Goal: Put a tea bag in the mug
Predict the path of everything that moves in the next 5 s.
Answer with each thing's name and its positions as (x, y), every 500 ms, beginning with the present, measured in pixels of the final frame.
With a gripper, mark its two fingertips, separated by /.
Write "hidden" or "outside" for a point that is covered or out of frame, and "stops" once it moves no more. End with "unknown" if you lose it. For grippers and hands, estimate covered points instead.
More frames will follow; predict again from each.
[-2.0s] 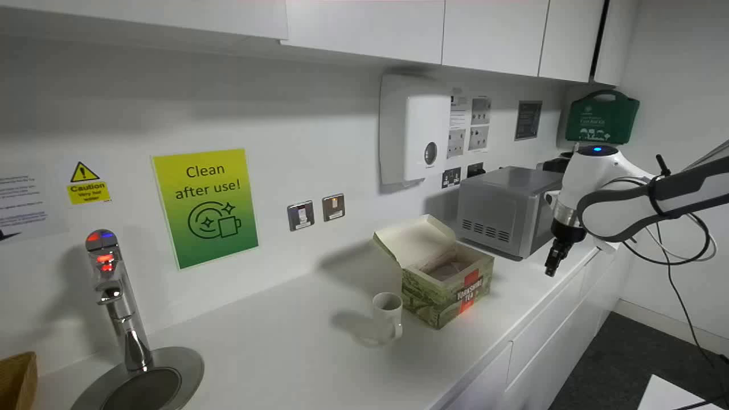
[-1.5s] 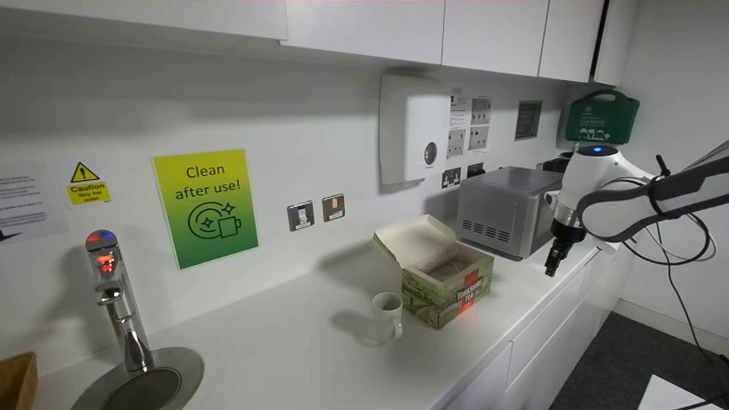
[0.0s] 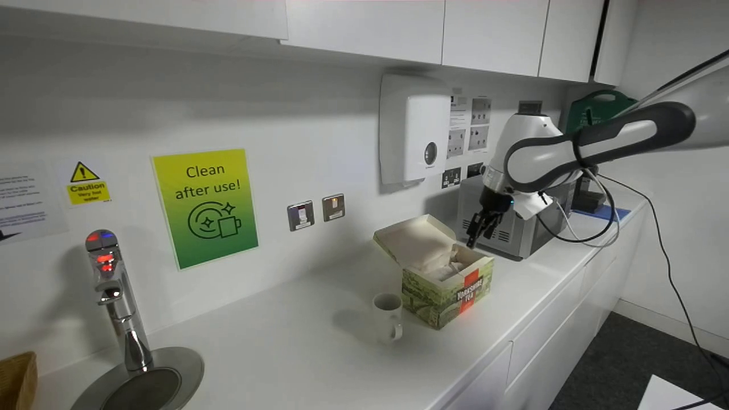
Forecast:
gripper: (485, 237)/(470, 247) (466, 251)/(450, 262) (461, 263)/(445, 273) (461, 271)/(445, 282) (457, 275)/(447, 282) (450, 277)/(450, 277) (445, 268)/(445, 268) (445, 261)/(444, 262) (446, 261)/(446, 261) (451, 258)/(444, 265) (459, 257)/(445, 270)

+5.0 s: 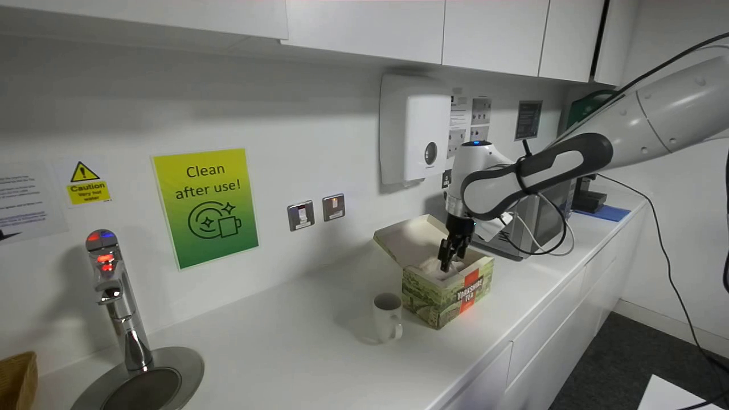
square tea bag: (445, 273) (445, 273) (445, 273) (446, 277) (446, 275) (446, 272) (444, 268) (441, 264) (436, 264) (428, 271) (420, 279)
gripper: (459, 257)/(445, 270) (461, 264)/(447, 278) (461, 270)/(449, 281) (457, 276)/(454, 279) (454, 272)/(453, 272) (452, 265)/(452, 265) (451, 255)/(451, 256) (448, 249)/(448, 249) (439, 249)/(439, 249) (430, 255)/(430, 255) (422, 264)/(422, 264)

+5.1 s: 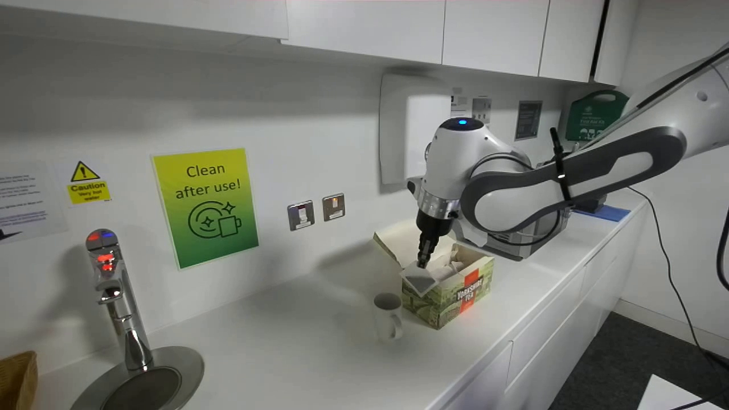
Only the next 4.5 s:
square tea bag: (419, 280) (407, 290) (399, 284) (395, 289) (391, 294) (388, 300) stops
gripper: (420, 265)/(420, 266) (408, 274)/(408, 275) (400, 268)/(400, 268) (394, 268)/(394, 268) (392, 279)/(392, 279) (391, 290)/(391, 290) (389, 283)/(387, 292) (387, 264)/(380, 285) (398, 248)/(387, 271) (471, 243)/(461, 268)

